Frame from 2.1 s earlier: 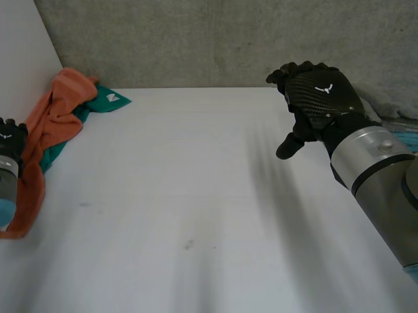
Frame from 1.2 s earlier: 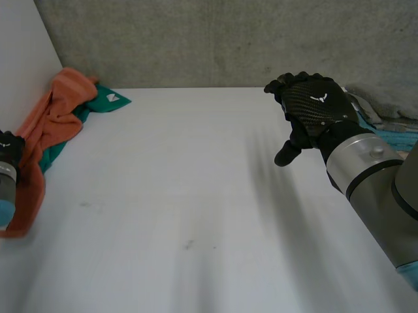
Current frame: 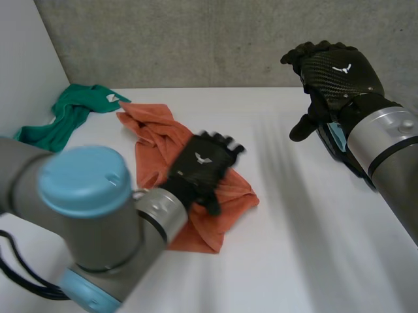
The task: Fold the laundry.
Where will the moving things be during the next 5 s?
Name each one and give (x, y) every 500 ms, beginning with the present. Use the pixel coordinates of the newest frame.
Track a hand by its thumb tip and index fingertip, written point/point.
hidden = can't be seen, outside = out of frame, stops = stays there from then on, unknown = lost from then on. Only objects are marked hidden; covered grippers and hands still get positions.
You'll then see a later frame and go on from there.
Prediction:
orange towel: (185, 188) (185, 188) (185, 188) (190, 167) (196, 146) (201, 125) (196, 172) (195, 181) (195, 181) (200, 175) (218, 143)
left robot hand: (216, 212)/(243, 149) (126, 155)/(138, 97) (124, 153)/(135, 101) (123, 126)/(133, 85) (121, 100)/(130, 68) (120, 73)/(128, 52) (135, 190)/(149, 154) (134, 220)/(145, 183) (133, 226)/(141, 192) (144, 216)/(152, 187) (129, 184)/(136, 171)
right robot hand: (294, 137)/(283, 61) (260, 209)/(236, 151) (235, 194)/(217, 168) (249, 155)/(228, 127) (263, 115)/(240, 86) (278, 75)/(251, 44) (296, 193)/(259, 141) (282, 224)/(259, 171) (268, 224)/(262, 182) (288, 183)/(281, 164) (316, 119)/(306, 99)

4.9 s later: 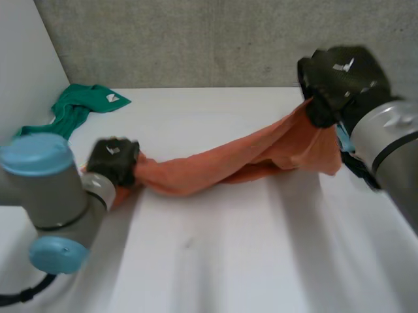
orange towel: (222, 156) (204, 89) (186, 21) (194, 71) (197, 159) (198, 160) (201, 171) (209, 170) (208, 57) (200, 131) (199, 164)
left robot hand: (129, 184)/(136, 171) outside outside (58, 88)/(67, 76) (90, 201)/(97, 180) (81, 204)/(84, 178) (63, 208)/(71, 193) (46, 199)/(62, 182) (28, 44)/(36, 32) (54, 158)/(61, 142) (71, 192)/(77, 177)
right robot hand: (316, 119)/(306, 99) outside outside (332, 85)/(321, 70) (318, 194)/(306, 170) (327, 199)/(316, 175) (344, 212)/(326, 188) (383, 249)/(353, 224) outside (334, 194)/(315, 172) (328, 182)/(312, 161)

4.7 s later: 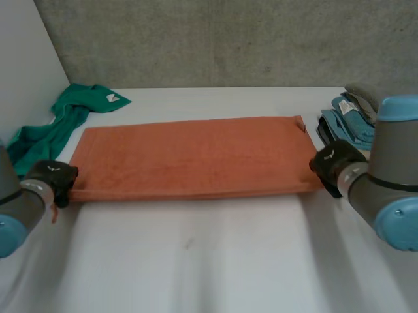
orange towel: (197, 160) (200, 167) (203, 173) (202, 178) (201, 178) (201, 178) (201, 178) (235, 187) (278, 198) (238, 195) (212, 197)
left robot hand: (64, 203)/(71, 186) (75, 184)/(82, 170) (86, 166)/(93, 154) (84, 156)/(92, 123) (81, 163)/(90, 111) (92, 188)/(100, 133) (93, 191)/(101, 136) (91, 191)/(99, 135) (89, 190)/(97, 134) (85, 186)/(94, 129) (94, 181)/(105, 122)
right robot hand: (334, 194)/(315, 172) (324, 173)/(310, 153) (314, 152)/(304, 135) (322, 138)/(307, 103) (338, 154)/(318, 109) (343, 201)/(325, 162) (339, 196)/(323, 166) outside outside (255, 161)/(237, 140) (173, 188)/(151, 153)

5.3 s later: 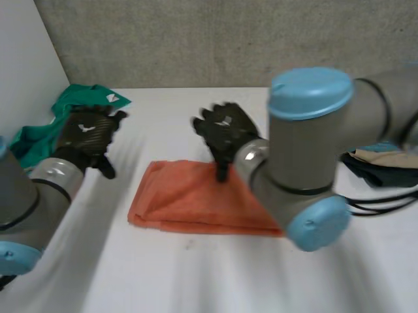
orange towel: (212, 197) (212, 197) (210, 197) (204, 198) (199, 199) (196, 200) (195, 201) (194, 201) (194, 201) (205, 195) (284, 95)
left robot hand: (112, 175)/(125, 115) (156, 197)/(175, 143) (151, 206)/(163, 155) (158, 212)/(170, 160) (165, 219)/(177, 165) (164, 220)/(175, 165) (151, 216)/(160, 157) (137, 211)/(145, 150) stops
right robot hand: (221, 179)/(195, 123) (277, 225)/(259, 182) (278, 223)/(262, 189) (259, 219)/(242, 179) (241, 215)/(222, 170) (228, 219)/(207, 169) (221, 234)/(200, 183) (215, 249)/(193, 196) (214, 246)/(193, 199) (217, 225)/(197, 191) (286, 102)/(264, 72)

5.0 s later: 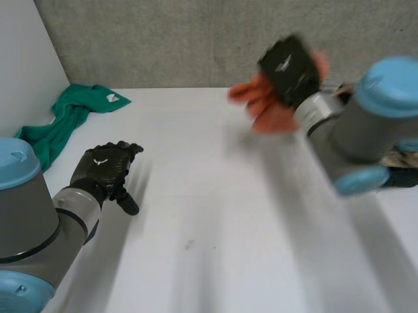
orange towel: (284, 95) (404, 87) (403, 89) (393, 92) (391, 96) (390, 97) (387, 105) (390, 109) (391, 102) stops
left robot hand: (135, 211)/(142, 149) (136, 215)/(143, 153) (137, 216)/(144, 154) (137, 216)/(144, 154) (137, 216)/(144, 154) (136, 216)/(144, 154) (136, 217)/(144, 155) (136, 218)/(143, 156) (135, 217)/(142, 155) (101, 164)/(97, 97) (30, 164)/(29, 121)
right robot hand: (286, 102)/(264, 72) (413, 104)/(415, 70) (415, 108)/(417, 73) (404, 111)/(407, 76) outside outside (382, 119)/(386, 76) (386, 128)/(393, 89) (417, 104)/(417, 60) (282, 162)/(260, 106) (254, 245)/(224, 188)

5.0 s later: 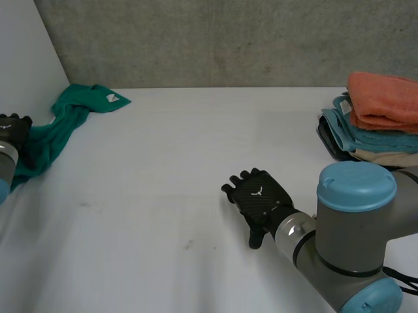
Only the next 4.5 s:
green towel: (57, 130) (59, 129) (62, 128) (88, 145) (115, 163) (116, 163) (116, 163) (186, 189) (202, 220) (200, 183)
left robot hand: (30, 164)/(29, 121) (34, 164)/(36, 130) (37, 163)/(43, 140) (73, 170)/(81, 140) (110, 175)/(118, 137) (115, 167)/(123, 139) (121, 160)/(128, 140) (231, 198)/(238, 173) (145, 166)/(161, 116) (141, 133)/(150, 105)
right robot hand: (254, 245)/(224, 188) (255, 245)/(224, 188) (255, 246)/(225, 188) (257, 242)/(227, 184) (259, 238)/(229, 180) (258, 239)/(228, 181) (258, 241)/(228, 183) (319, 175)/(304, 116) (295, 213)/(274, 153) (253, 149)/(236, 116)

